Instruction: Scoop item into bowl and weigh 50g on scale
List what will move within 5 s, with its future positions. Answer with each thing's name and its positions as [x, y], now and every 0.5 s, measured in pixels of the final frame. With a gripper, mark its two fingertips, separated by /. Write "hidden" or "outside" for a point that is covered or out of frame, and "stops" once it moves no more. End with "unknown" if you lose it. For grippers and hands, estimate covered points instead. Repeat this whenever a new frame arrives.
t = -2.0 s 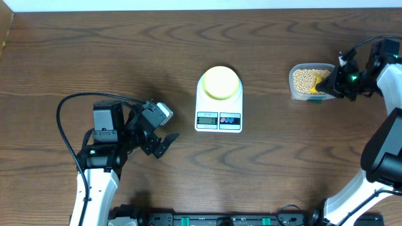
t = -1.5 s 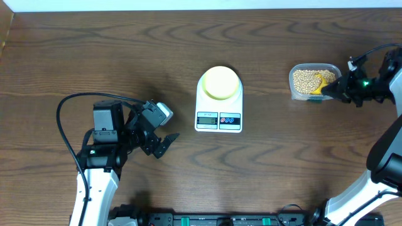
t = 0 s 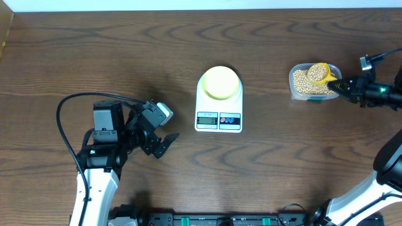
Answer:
yellow measuring scoop: [321, 74] [307, 61] [271, 47] [236, 51] [223, 68] [222, 80] [226, 76] [229, 72] [228, 72] stops
robot's right gripper: [329, 85]/[329, 85] [319, 75]/[319, 75] [279, 50]/[279, 50] [244, 57]/[244, 57] [229, 73]/[229, 73] [235, 78]/[235, 78] [237, 81]/[237, 81] [235, 77]/[235, 77] stops

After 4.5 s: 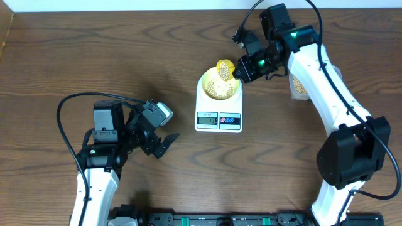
yellow measuring scoop: [227, 70] [225, 71] [223, 71] [220, 70] [220, 69] [240, 54] [283, 51] [308, 71] stops
robot's right gripper: [234, 75]/[234, 75] [235, 75]/[235, 75] [234, 74]/[234, 74] [229, 76]/[229, 76] [230, 76]/[230, 76] [228, 74]/[228, 74] [299, 63]/[299, 63] [315, 80]/[315, 80] [311, 78]/[311, 78] [311, 75]/[311, 75] [310, 69]/[310, 69]

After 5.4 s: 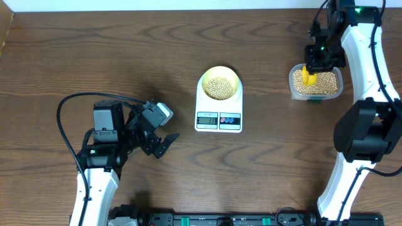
yellow measuring scoop: [310, 75] [319, 76] [326, 77] [322, 77] [314, 80] [313, 80] [318, 77] [323, 77] [328, 77] [326, 76] [299, 72]
robot's right gripper: [311, 73]/[311, 73] [321, 74]/[321, 74] [326, 71]/[326, 71] [323, 70]/[323, 70] [311, 75]/[311, 75] [310, 75]/[310, 75] [324, 75]/[324, 75] [330, 73]/[330, 73] [342, 78]/[342, 78] [342, 76]/[342, 76] [331, 69]/[331, 69]

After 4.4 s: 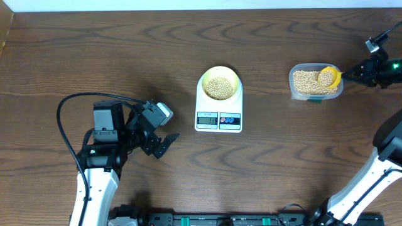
yellow measuring scoop: [332, 77] [305, 73] [278, 69] [251, 65] [239, 70] [227, 75] [227, 75] [226, 74] [226, 74] stops
robot's right gripper: [343, 76]/[343, 76] [336, 71]/[336, 71] [300, 61]/[300, 61] [263, 64]/[263, 64] [238, 72]/[238, 72] [234, 73]/[234, 73] [232, 74]/[232, 74] [233, 69]/[233, 69] [231, 72]/[231, 72] stops

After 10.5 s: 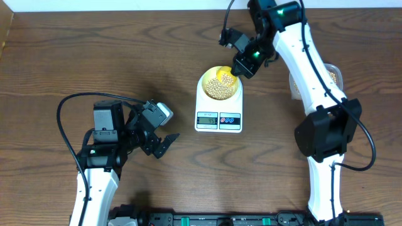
yellow measuring scoop: [227, 75] [228, 76] [227, 74] [227, 75] [226, 76] [226, 76] [226, 75] [228, 71] [230, 68] [231, 67] [228, 70]
robot's right gripper: [233, 73]/[233, 73] [233, 74]/[233, 74] [233, 72]/[233, 72] [230, 74]/[230, 74] [231, 75]/[231, 75] [229, 76]/[229, 76] [228, 75]/[228, 75] [234, 69]/[234, 69] [239, 65]/[239, 65] [240, 64]/[240, 64] [235, 69]/[235, 69]

